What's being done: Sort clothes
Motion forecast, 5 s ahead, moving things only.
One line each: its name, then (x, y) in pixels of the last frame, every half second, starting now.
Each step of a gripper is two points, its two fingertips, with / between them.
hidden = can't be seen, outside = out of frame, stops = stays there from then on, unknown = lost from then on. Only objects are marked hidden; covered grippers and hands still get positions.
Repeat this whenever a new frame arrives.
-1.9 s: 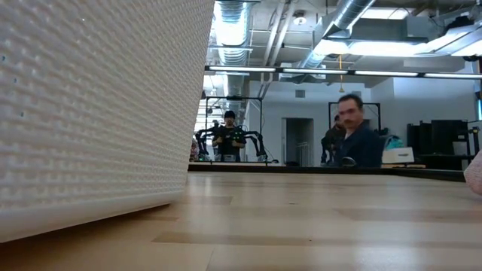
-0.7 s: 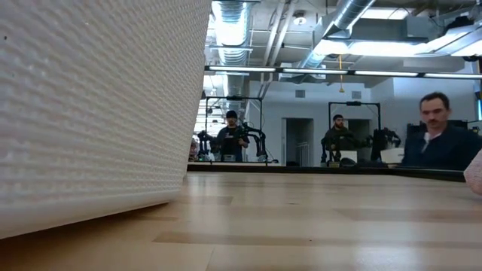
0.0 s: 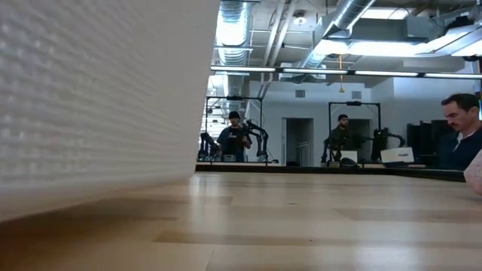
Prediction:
pink cloth: (476, 175) (476, 175) (476, 175) (476, 175) (476, 175) (476, 175) (476, 175) (476, 175) (472, 175) (465, 176) (445, 173)

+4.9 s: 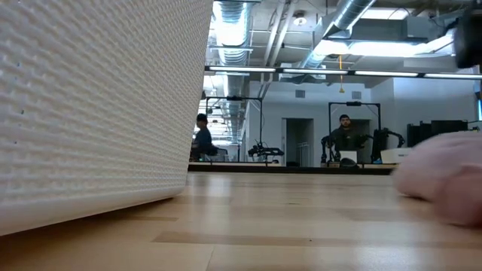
pink cloth: (450, 176) (422, 162) (417, 164) (413, 169) (405, 167) (395, 158) (410, 146) (414, 102) (395, 72) (372, 47) (348, 23)
black robot gripper: outside (398, 157)/(393, 154) (389, 130)/(384, 127) (387, 138)/(377, 133) (383, 171)/(369, 165) (363, 167)/(358, 164) (395, 115)/(390, 112) (402, 42)/(398, 40) outside outside outside

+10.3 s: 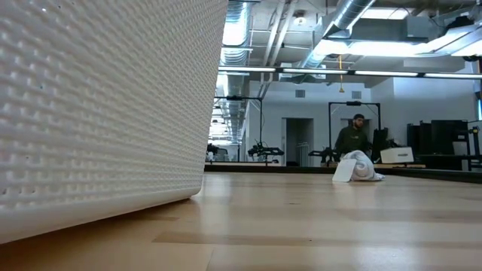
black robot gripper: outside outside outside outside outside outside outside outside (313, 23)/(310, 21) (293, 51)/(290, 49) (300, 84)/(297, 82)

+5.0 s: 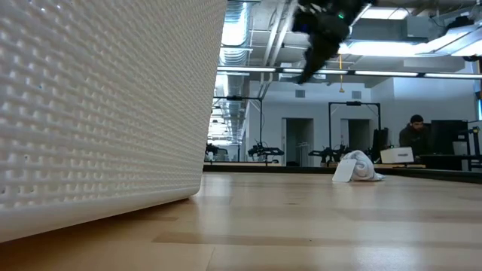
white sock with tag: (357, 168) (357, 168) (354, 170) (345, 173) (330, 163) (299, 99) hidden hidden hidden hidden hidden
black robot gripper: (300, 84)/(297, 82) (356, 125)/(352, 122) (361, 159)/(356, 156) (349, 175)/(346, 172) (333, 161)/(330, 159) (303, 93)/(301, 91) outside outside outside outside outside

